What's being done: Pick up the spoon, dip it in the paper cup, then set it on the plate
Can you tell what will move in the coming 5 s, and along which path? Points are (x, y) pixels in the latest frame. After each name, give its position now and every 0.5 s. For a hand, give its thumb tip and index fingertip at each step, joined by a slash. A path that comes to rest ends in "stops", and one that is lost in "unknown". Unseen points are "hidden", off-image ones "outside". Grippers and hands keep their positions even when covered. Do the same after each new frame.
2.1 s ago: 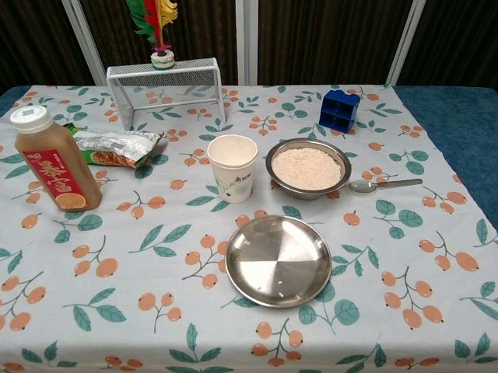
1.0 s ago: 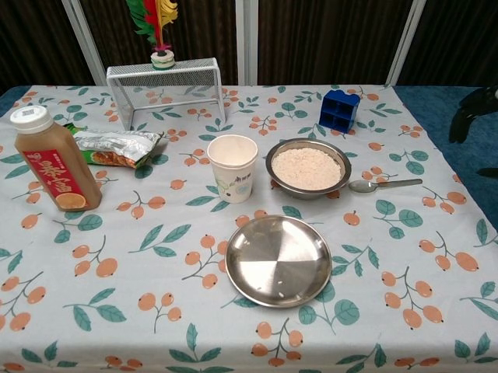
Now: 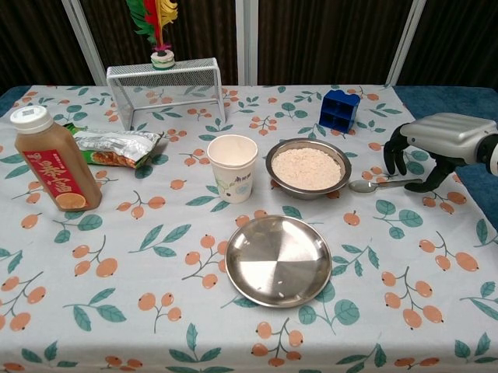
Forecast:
metal spoon: (384, 185) (384, 185) (388, 177) (388, 154) (359, 137) (329, 149) (318, 158) (326, 151) (323, 120) (277, 118) (251, 124)
five-fingered robot hand: (406, 186)/(403, 173) (401, 190)/(403, 180) (405, 183)/(411, 175) (406, 157)/(410, 148) (378, 134)/(380, 125) (347, 141)/(344, 134) (334, 151)/(327, 145) (346, 147)/(348, 137) (342, 119)/(344, 109) (298, 111)/(298, 99) (270, 106)/(266, 94)

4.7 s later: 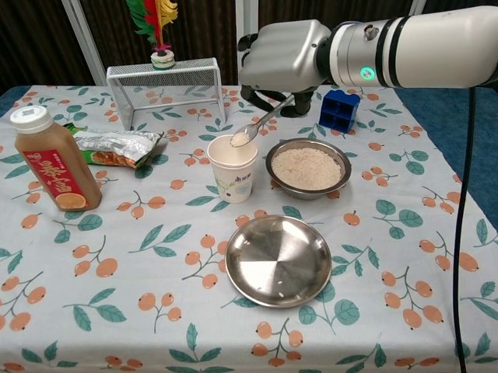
metal spoon: (261, 123) (244, 124) (246, 126) (243, 117) (246, 122) (237, 120) (232, 122) (246, 111) (273, 124) (296, 180) (288, 235)
five-fingered robot hand: (282, 112)/(281, 99) (262, 102)/(257, 91) (258, 105)/(250, 96) (254, 96)/(246, 88) (260, 101)/(253, 93) (247, 102)/(239, 94) (241, 108)/(231, 101) (264, 98)/(257, 89) (296, 118)/(295, 105) (318, 181)/(323, 166) (312, 228)/(311, 208)

